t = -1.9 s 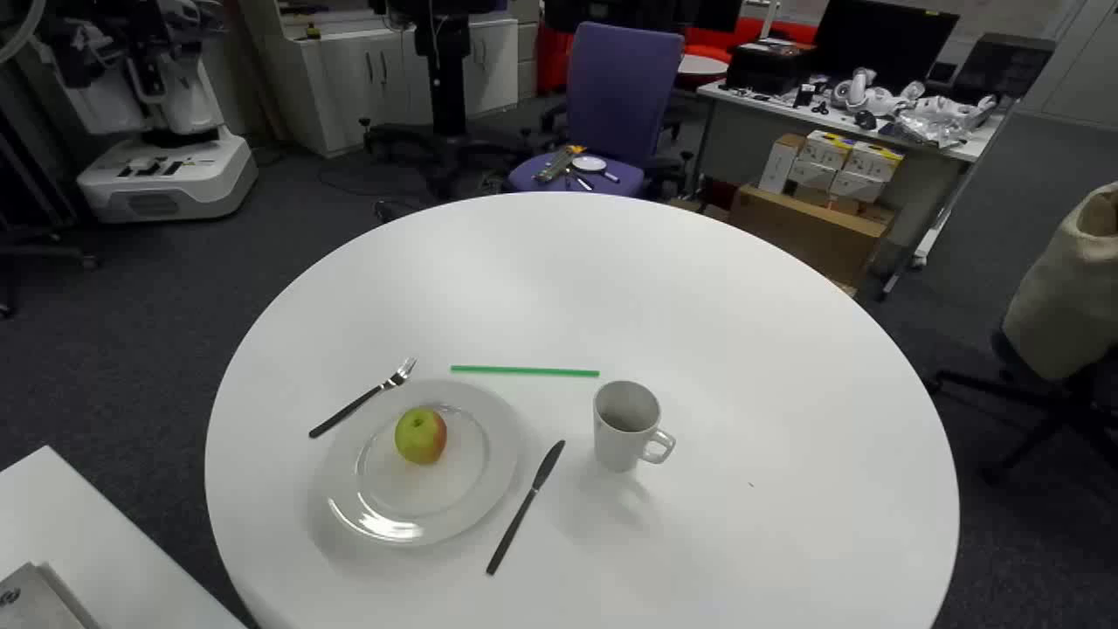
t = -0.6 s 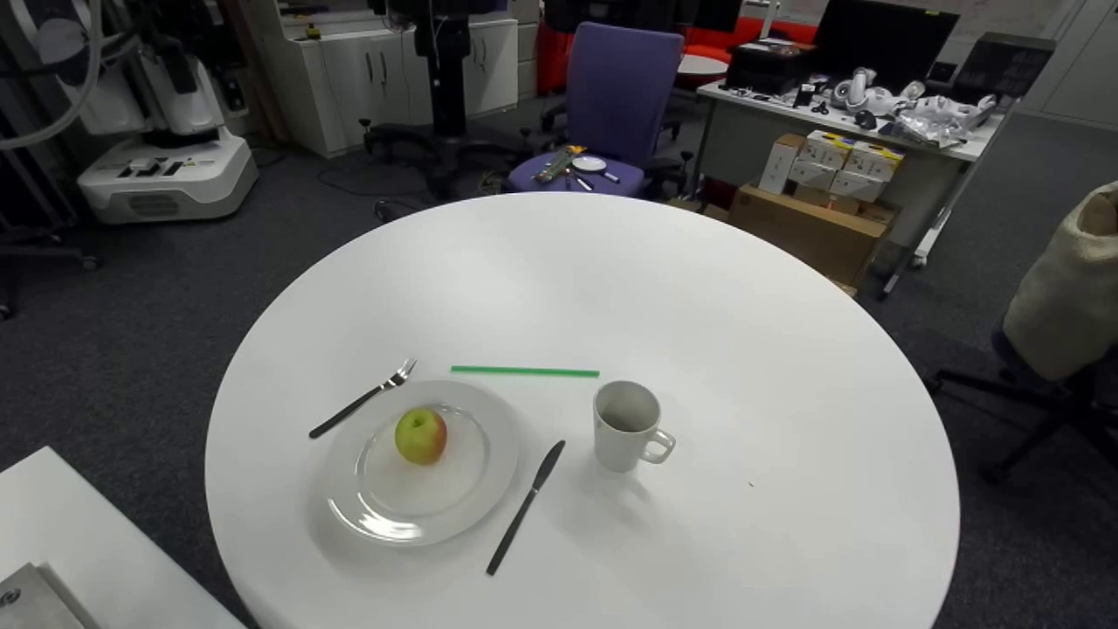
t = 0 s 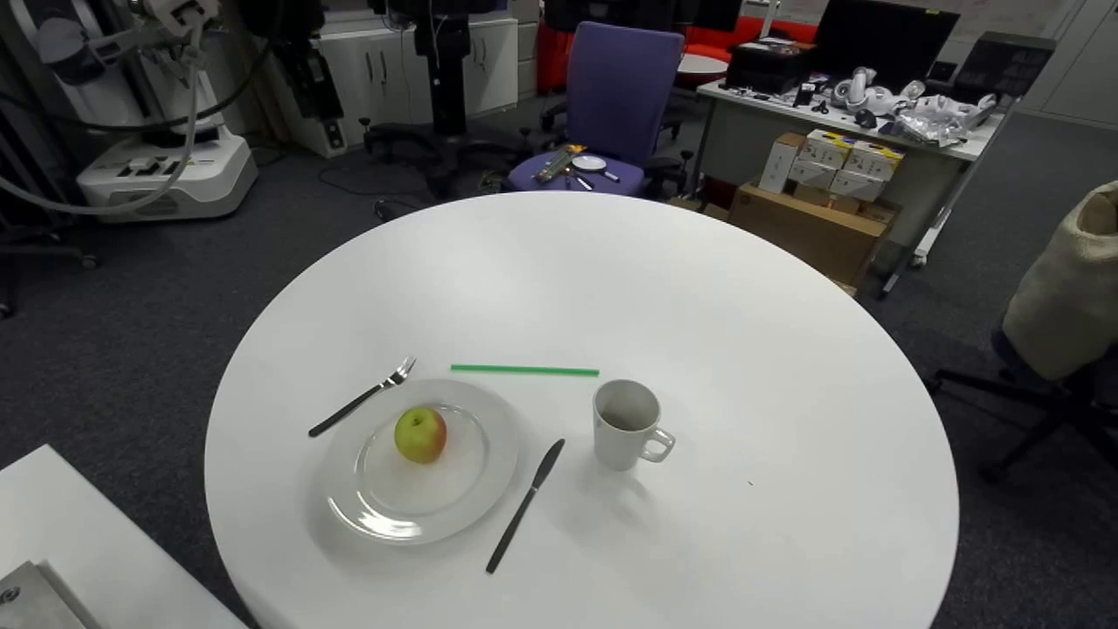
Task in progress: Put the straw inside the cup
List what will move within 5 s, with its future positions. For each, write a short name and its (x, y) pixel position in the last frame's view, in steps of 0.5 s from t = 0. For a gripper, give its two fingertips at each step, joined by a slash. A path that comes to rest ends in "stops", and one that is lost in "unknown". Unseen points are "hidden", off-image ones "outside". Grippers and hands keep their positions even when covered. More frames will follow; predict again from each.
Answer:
gripper: (340, 149)/(314, 119) (368, 159)/(349, 127) (372, 168)/(355, 136) (431, 206)/(424, 169) (486, 234)/(495, 196) (493, 239)/(504, 202) (490, 263)/(501, 226) (500, 310)/(512, 275) (518, 336)/(526, 303) (532, 355)/(537, 321) (533, 358)/(537, 325)

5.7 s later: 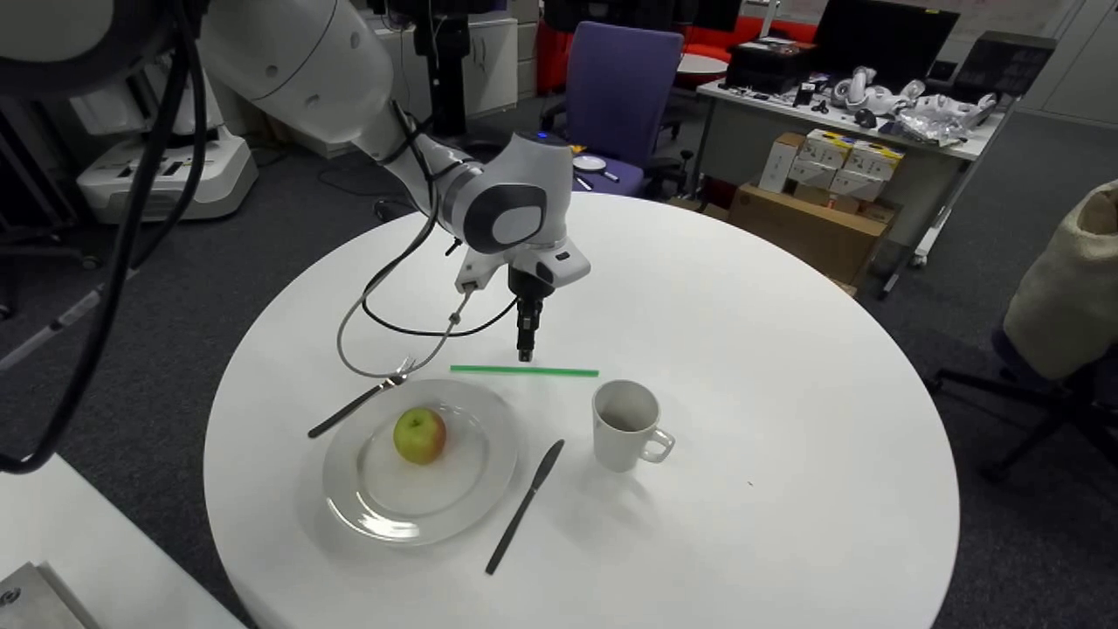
green straw: (524, 370) (524, 370) (524, 370) (525, 369) (526, 366) (532, 354) (542, 336) (554, 318) (573, 298) (592, 278) (614, 270)
gripper: (527, 360)/(531, 327) (526, 370)/(530, 335) (531, 381)/(536, 344) (532, 376)/(535, 359) (534, 367)/(534, 366) (521, 367)/(521, 367) (536, 356)/(537, 355) (554, 325)/(555, 324) (555, 284)/(555, 283) (580, 274)/(581, 274) (614, 276)/(615, 276)

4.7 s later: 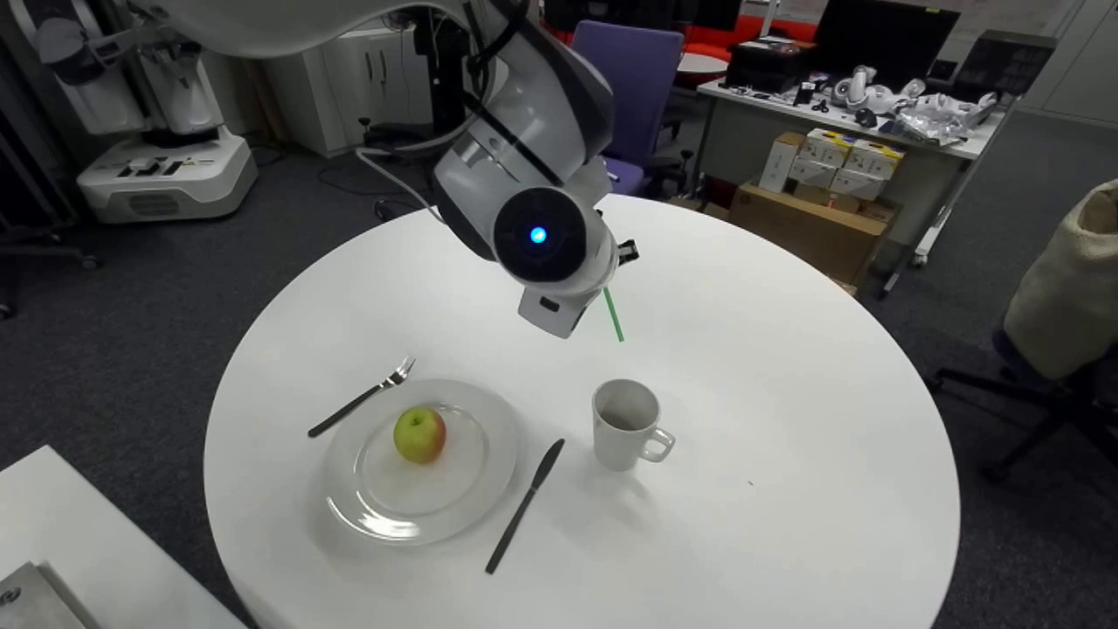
green straw: (601, 269) (624, 270) (631, 285) (617, 312) (597, 325) (594, 323) (589, 321) (583, 317) (601, 329) (599, 335) (597, 339)
gripper: (598, 274)/(599, 274) (625, 277)/(625, 277) (629, 295)/(630, 294) (615, 323)/(616, 323) (589, 324)/(589, 324) (577, 329)/(577, 329) (579, 316)/(580, 316) (576, 316)/(577, 316) (596, 323)/(597, 323) (592, 299)/(593, 299) (590, 316)/(591, 316)

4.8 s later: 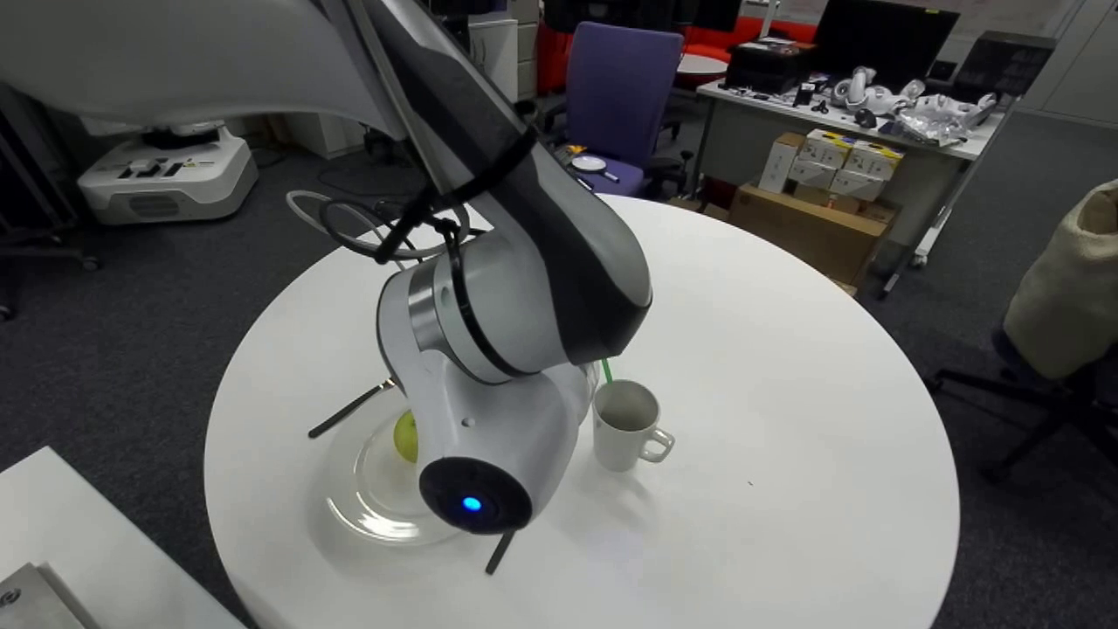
gripper: (586, 306)/(587, 306) (597, 322)/(598, 322) (607, 326)/(607, 326) (613, 339)/(613, 339) (597, 356)/(598, 356) (603, 369)/(604, 369) (598, 371)/(609, 371) (575, 373)/(621, 372) (563, 368)/(627, 363) (567, 364)/(632, 353) (573, 368)/(637, 352)

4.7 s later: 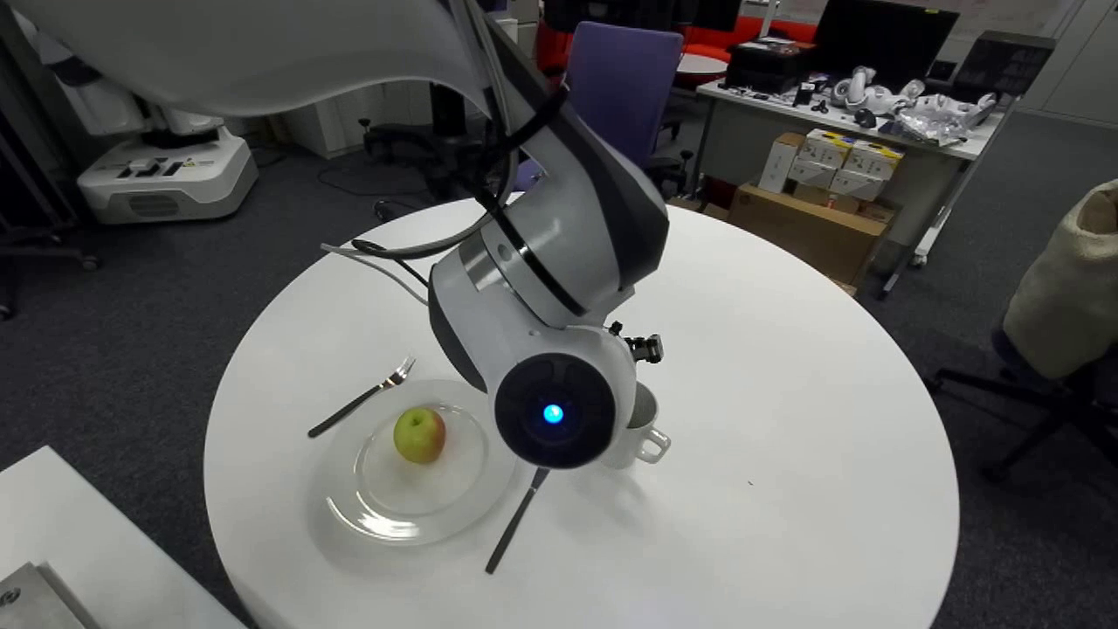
gripper: (569, 364)/(633, 351) (574, 376)/(637, 356) (554, 389)/(611, 357) (546, 414)/(599, 374) (513, 428)/(557, 383) (504, 429)/(530, 389) (550, 404)/(548, 373) (575, 356)/(549, 329) (539, 322)/(502, 290) (511, 305)/(470, 274) (526, 287)/(484, 268)

